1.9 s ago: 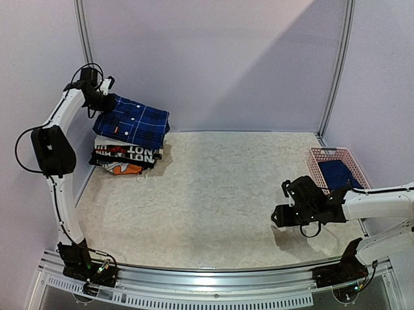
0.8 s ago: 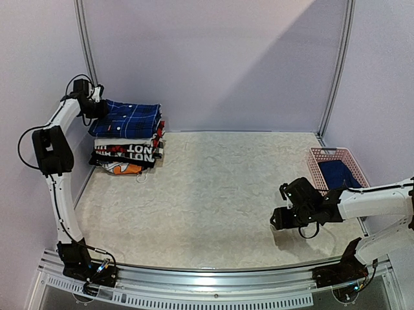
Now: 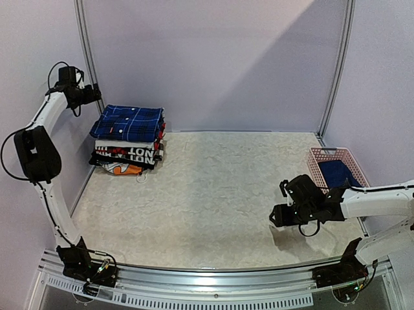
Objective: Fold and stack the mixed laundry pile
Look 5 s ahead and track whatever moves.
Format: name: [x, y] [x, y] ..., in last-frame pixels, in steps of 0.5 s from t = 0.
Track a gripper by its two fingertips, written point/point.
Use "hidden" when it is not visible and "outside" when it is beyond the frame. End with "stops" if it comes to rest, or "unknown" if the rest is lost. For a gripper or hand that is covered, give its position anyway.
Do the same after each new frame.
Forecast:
navy Mickey Mouse T-shirt: [340, 180] [340, 180] [340, 180] [340, 180] [340, 180] [340, 180] [340, 180] [340, 179] [339, 178] [337, 168] [308, 140]
robot's left gripper: [83, 101]/[102, 94] [93, 103]/[114, 96] [113, 132]/[138, 129] [138, 167]/[164, 174] [152, 191]/[176, 202] [156, 199]/[179, 212] [155, 206]/[178, 218] [156, 206]/[179, 218] [156, 206]/[179, 218] [159, 206]/[181, 218] [160, 206]/[183, 218]
robot's right gripper: [270, 217]/[284, 216] [263, 205]/[281, 203] [266, 185]/[291, 184] [300, 154]/[326, 163] [339, 155]/[356, 172] [334, 167]/[348, 180] [332, 174]/[344, 185] [337, 180]/[338, 181] [342, 167]/[342, 168] [342, 147]/[343, 147] [317, 106]/[317, 106]

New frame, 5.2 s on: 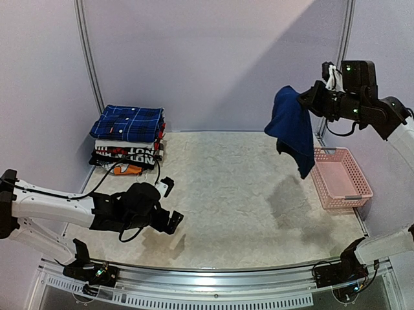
navy Mickey Mouse T-shirt: [293, 128] [215, 150] [214, 195] [214, 195] [214, 195] [214, 195] [214, 196] [219, 191] [232, 189] [236, 193] [236, 193]
robot's left gripper: [161, 206]/[183, 218] [158, 200]/[180, 211] [159, 210]/[180, 221] [170, 209]/[186, 217] [164, 213]/[178, 218] [165, 214]/[178, 219] [169, 215]/[180, 220] [176, 213]/[187, 217] [183, 209]/[194, 214] [226, 201]/[238, 211] [236, 207]/[244, 214]
robot's right gripper: [297, 98]/[298, 98] [235, 109]/[238, 111] [265, 176]/[279, 185] [215, 183]/[232, 179] [193, 199]/[206, 192] [203, 198]/[205, 197] [210, 187]/[211, 187] [251, 166]/[252, 166] [278, 168]/[278, 168] [283, 181]/[284, 180] [284, 181]/[285, 181]

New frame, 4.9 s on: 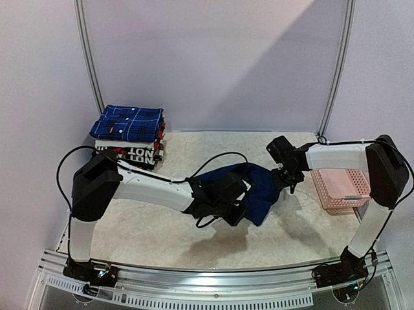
navy Mickey Mouse T-shirt: [236, 193] [236, 193] [236, 193] [231, 190] [218, 189] [209, 197] [209, 205] [211, 208] stops
robot's left gripper: [235, 207]/[245, 214] [239, 203]/[243, 206] [240, 202]/[240, 202] [204, 161]/[204, 161] [141, 137]/[141, 137] [132, 131]/[132, 131] [150, 173]/[150, 173] [150, 179]/[150, 179] [150, 181]/[150, 181] [150, 182]/[150, 182] [151, 185]/[151, 185]
robot's right gripper: [284, 181]/[284, 181] [284, 182]/[284, 181] [284, 182]/[284, 181] [285, 171]/[285, 171] [281, 153]/[281, 153] [271, 159]/[271, 158] [266, 180]/[269, 180] [252, 177]/[266, 172] [228, 214]/[238, 207] [230, 221]/[238, 215] [238, 221]/[246, 215]

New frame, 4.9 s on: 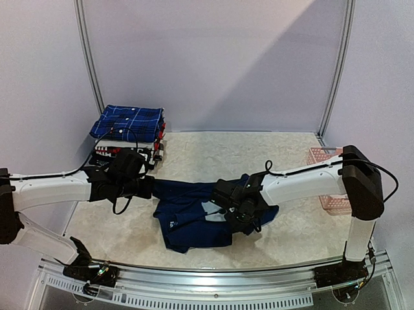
navy Mickey Mouse T-shirt: [211, 209] [212, 209] [213, 208] [213, 208] [213, 208] [212, 204] [202, 186] [191, 166] [191, 136] [214, 199] [225, 233]
robot's left gripper: [151, 184]/[151, 184] [151, 185]/[151, 185] [152, 184]/[152, 184] [152, 185]/[152, 185] [152, 185]/[152, 185] [146, 174]/[146, 174] [123, 147]/[123, 147] [81, 105]/[81, 105] [24, 52]/[24, 52] [140, 75]/[140, 75] [164, 146]/[182, 149]
robot's right gripper: [237, 221]/[245, 215] [242, 218]/[248, 214] [242, 210]/[249, 206] [243, 208]/[249, 206] [249, 203]/[250, 203] [258, 170]/[258, 170] [291, 140]/[292, 139] [307, 107]/[308, 107] [336, 64]/[337, 63] [309, 116]/[310, 116] [290, 154]/[307, 153]

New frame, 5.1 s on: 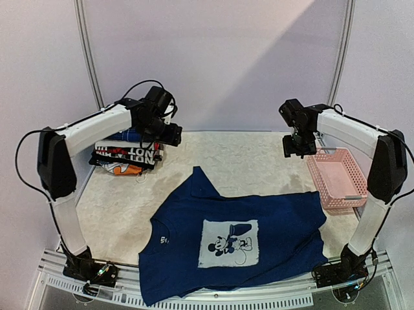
robot's left gripper: [164, 140]/[181, 143] [167, 185]/[176, 188] [148, 200]/[158, 202] [150, 202]/[159, 203] [151, 207]/[158, 208] [156, 209]/[157, 209] [156, 209]/[156, 209] [156, 209]/[156, 209] [155, 209]/[155, 209] [154, 209]/[154, 209] [151, 207]/[162, 208]
robot's right gripper: [288, 154]/[305, 153] [233, 169]/[248, 163] [185, 188]/[198, 181] [188, 196]/[197, 190] [191, 196]/[197, 193] [194, 194]/[196, 193] [197, 192]/[197, 192] [204, 184]/[204, 183] [218, 172]/[219, 172] [233, 171]/[234, 171] [227, 169]/[227, 169]

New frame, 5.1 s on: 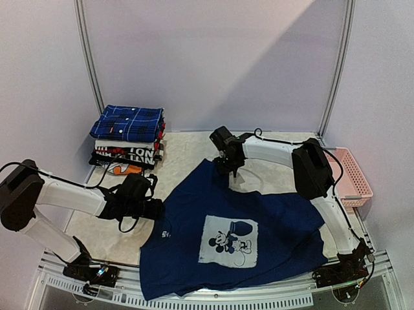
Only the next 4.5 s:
navy Mickey Mouse T-shirt: [227, 233] [227, 228] [221, 222] [221, 222] [221, 222] [221, 221] [220, 220] [220, 220] [218, 207] [218, 200]
robot's left gripper: [154, 207]/[165, 209] [164, 202]/[164, 202] [148, 194]/[148, 194] [141, 188]/[152, 188] [150, 175]/[163, 176] [169, 186]/[180, 189] [161, 214]/[172, 218] [166, 213]/[176, 216] [170, 196]/[178, 198] [170, 188]/[180, 190]
robot's right gripper: [227, 167]/[227, 167] [223, 162]/[223, 162] [211, 148]/[212, 148] [211, 148]/[222, 147] [242, 143]/[257, 141] [265, 188]/[278, 185] [274, 218]/[289, 213] [271, 211]/[287, 208] [269, 193]/[284, 191] [271, 182]/[285, 181]

